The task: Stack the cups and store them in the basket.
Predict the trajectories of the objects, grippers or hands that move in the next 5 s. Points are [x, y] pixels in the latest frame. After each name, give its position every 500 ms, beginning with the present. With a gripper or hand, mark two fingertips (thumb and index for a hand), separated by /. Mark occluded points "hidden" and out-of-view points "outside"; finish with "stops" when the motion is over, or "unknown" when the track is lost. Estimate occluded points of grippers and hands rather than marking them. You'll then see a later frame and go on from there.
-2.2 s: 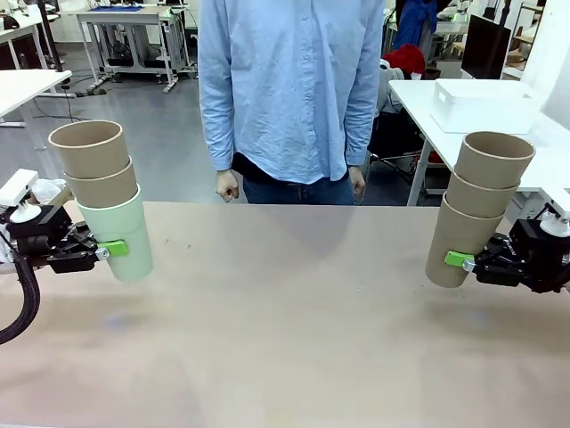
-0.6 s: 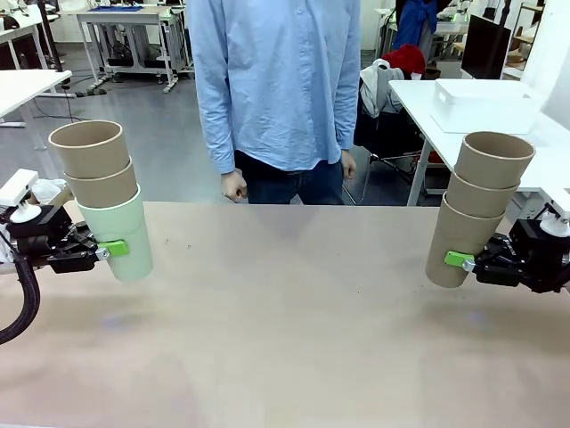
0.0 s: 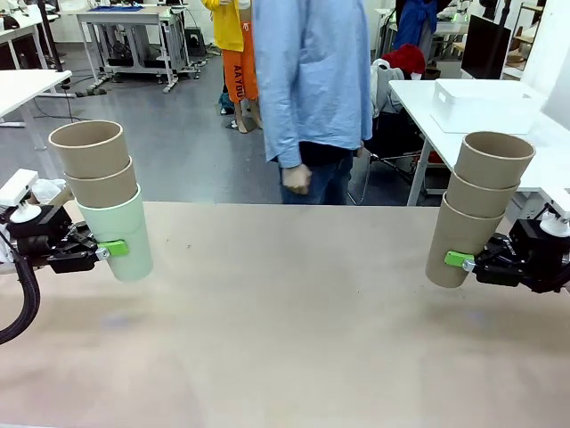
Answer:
white plastic basket: [488, 105] [488, 105] [488, 105] [488, 105] [488, 105] [478, 101] [471, 80] [464, 67] [452, 67] [438, 71] [397, 102]
hand on the left: [308, 185]/[304, 193] [371, 160]/[366, 166] [377, 163]/[372, 168] [448, 119]/[448, 126] [507, 89]/[524, 94] [511, 91]/[533, 95] [502, 68]/[513, 75] [483, 51]/[490, 61] [460, 52]/[469, 61] [438, 57]/[449, 68] [357, 85]/[367, 99]
hand on the right: [358, 153]/[361, 156] outside outside [410, 95]/[405, 107] [428, 84]/[428, 102] [439, 70]/[438, 86] [435, 49]/[440, 55] [433, 36]/[439, 41] [434, 33]/[431, 43] [443, 35]/[438, 45] [430, 60]/[423, 71]

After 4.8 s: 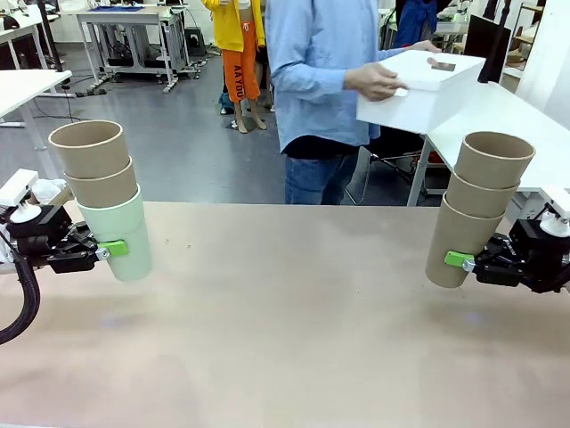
white plastic basket: [420, 91] [361, 119] [330, 130] [308, 160] [295, 218] [297, 249] [297, 251] [301, 248] [300, 250] [300, 251] [302, 246]
hand on the left: [396, 75]/[408, 87] [297, 99]/[305, 117] [248, 103]/[249, 122] [220, 122]/[217, 136] [201, 169]/[189, 179] [193, 202]/[184, 212] [192, 206]/[184, 217] [195, 205]/[187, 215] [198, 210]/[189, 221] [198, 210]/[189, 221] [198, 219]/[188, 230]
hand on the right: [440, 51]/[433, 61] [416, 75]/[409, 86] [391, 88]/[403, 96] [388, 122]/[398, 131] [396, 176]/[406, 187] [403, 204]/[412, 214] [401, 207]/[410, 217] [404, 203]/[413, 213] [402, 209]/[411, 219] [403, 209]/[413, 219] [405, 192]/[415, 203]

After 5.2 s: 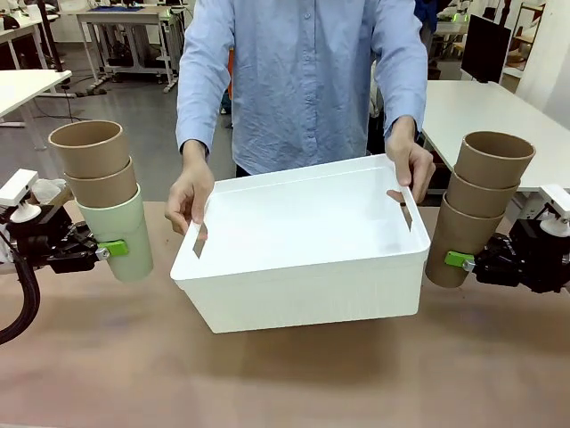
green and brown cup stack: [107, 200] [100, 185] [102, 166] [137, 124] [239, 155] [269, 197] [294, 233] [297, 248] [292, 266] [280, 278] [278, 275]
hand on the right: [405, 185]/[416, 197] [402, 185]/[413, 198] [400, 186]/[411, 200] [401, 191]/[411, 203] [402, 192]/[411, 204] [401, 192]/[411, 205] stops
robot's left gripper: [129, 246]/[143, 218] [129, 247]/[143, 218] [113, 212]/[130, 185] [151, 187]/[166, 161] [235, 212]/[238, 185] [271, 242]/[268, 215] [283, 276]/[280, 249] [285, 294]/[282, 266] [291, 291]/[290, 260] [281, 266]/[283, 238] [196, 212]/[211, 185]

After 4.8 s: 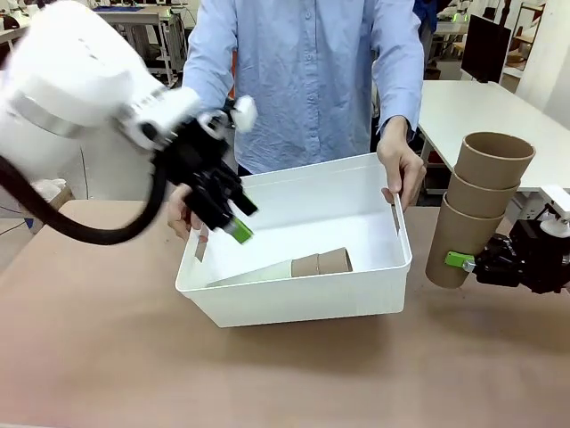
white plastic basket: [297, 241] [295, 238] [295, 234] [295, 235] [295, 237] [295, 239] [293, 235] [292, 231] stops
green and brown cup stack: [279, 276] [278, 272] [277, 264] [277, 264] [278, 266] [279, 268] [298, 272] [313, 276] stops
brown cup stack: [476, 208] [476, 208] [476, 208] [476, 208] [476, 208] [476, 208] [477, 206] [481, 200] [478, 133] [416, 117] [367, 147]
hand on the left: [197, 227]/[188, 239] [190, 205]/[181, 218] [187, 192]/[179, 205] [187, 191]/[179, 204] [188, 192]/[179, 205] [188, 194]/[180, 207] [196, 174]/[187, 187] [203, 157]/[194, 169] [203, 151]/[194, 165] stops
hand on the right: [395, 191]/[404, 204] [401, 194]/[410, 206] [403, 191]/[412, 203] [403, 193]/[412, 204] [403, 196]/[412, 207] [403, 199]/[411, 210] [401, 213]/[409, 222] [400, 225]/[407, 232] stops
robot's left gripper: [241, 234]/[250, 207] [123, 193]/[145, 166] [71, 199]/[93, 170] [78, 203]/[101, 174] stops
robot's right gripper: [435, 233]/[444, 257] [435, 233]/[444, 257] [435, 233]/[444, 257] [435, 233]/[444, 257] [435, 233]/[444, 257] [435, 233]/[444, 257] [435, 233]/[444, 257] [442, 220]/[450, 244] [455, 162]/[455, 183] [400, 168]/[392, 193] [367, 191]/[356, 218]

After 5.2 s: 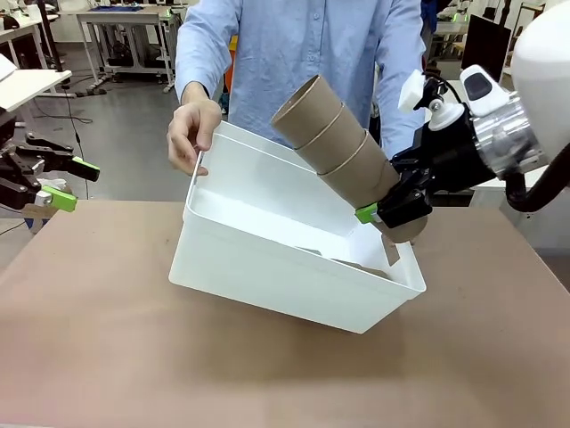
white plastic basket: [295, 230] [298, 231] [300, 232] [300, 233] [300, 236] [300, 240] [300, 243] [299, 241] [296, 234] [295, 225] [292, 223]
green and brown cup stack: [317, 276] [320, 277] [322, 278] [322, 279] [322, 282] [321, 285] [321, 288] [321, 285] [324, 273] [332, 258] [331, 256]
brown cup stack: [347, 159] [342, 167] [329, 179] [305, 200] [297, 215] [301, 228] [304, 239] [305, 241] [310, 234] [315, 223] [313, 222]
hand on the left: [204, 148]/[197, 164] [207, 150]/[200, 165] [208, 151]/[202, 166] [208, 153]/[201, 168] [208, 158]/[201, 173] [207, 165]/[199, 179] [206, 170]/[199, 185] [199, 167]/[192, 182] [188, 170]/[180, 183] [181, 170]/[173, 184] [178, 170]/[170, 184]
hand on the right: [403, 226]/[410, 234] [406, 227]/[413, 236] [409, 227]/[415, 238] [409, 227]/[415, 239] [408, 229]/[414, 241] [407, 233]/[413, 244] [406, 236]/[413, 246] [406, 228]/[413, 239] [408, 206]/[416, 218] [411, 179]/[420, 193] [408, 175]/[417, 189]
robot's right gripper: [369, 191]/[357, 219] [369, 192]/[358, 220] [347, 204]/[339, 233] [323, 219]/[316, 247] [318, 228]/[312, 256] [315, 229]/[308, 260] [329, 198]/[321, 229] [423, 138]/[427, 157] [491, 155]/[504, 176] [502, 174]/[514, 199] [498, 177]/[511, 202]

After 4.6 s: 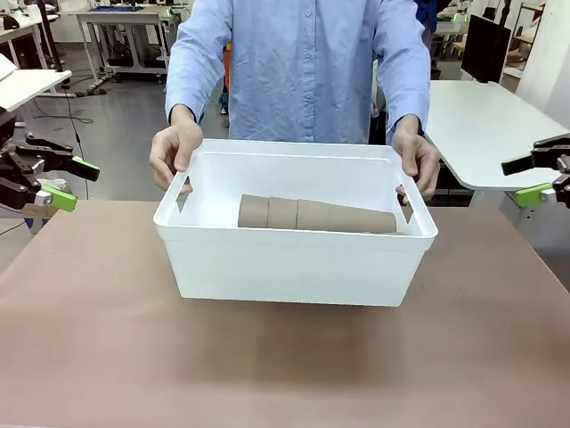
white plastic basket: [295, 223] [292, 223] [288, 200] [283, 166] [272, 151] [262, 140] [275, 128] [306, 119] [363, 100] [421, 80] [452, 70]
brown cup stack: [316, 221] [312, 222] [310, 200] [300, 169] [287, 156] [276, 147] [274, 140] hidden hidden hidden hidden
hand on the left: [180, 169]/[173, 184] [178, 170]/[170, 184] [184, 143]/[176, 156] [197, 110]/[189, 120] [194, 101]/[187, 109] [187, 97]/[182, 105] [194, 91]/[189, 100] [233, 85]/[228, 93] [323, 72]/[318, 82] [413, 59]/[407, 71] [465, 56]/[457, 66]
hand on the right: [411, 175]/[420, 188] [407, 176]/[416, 190] [399, 159]/[409, 171] [383, 132]/[391, 147] [362, 119]/[369, 133] [345, 106]/[350, 119] [349, 90]/[356, 101] [369, 80]/[376, 89] [402, 62]/[405, 71] [435, 43]/[433, 52] [439, 37]/[436, 45]

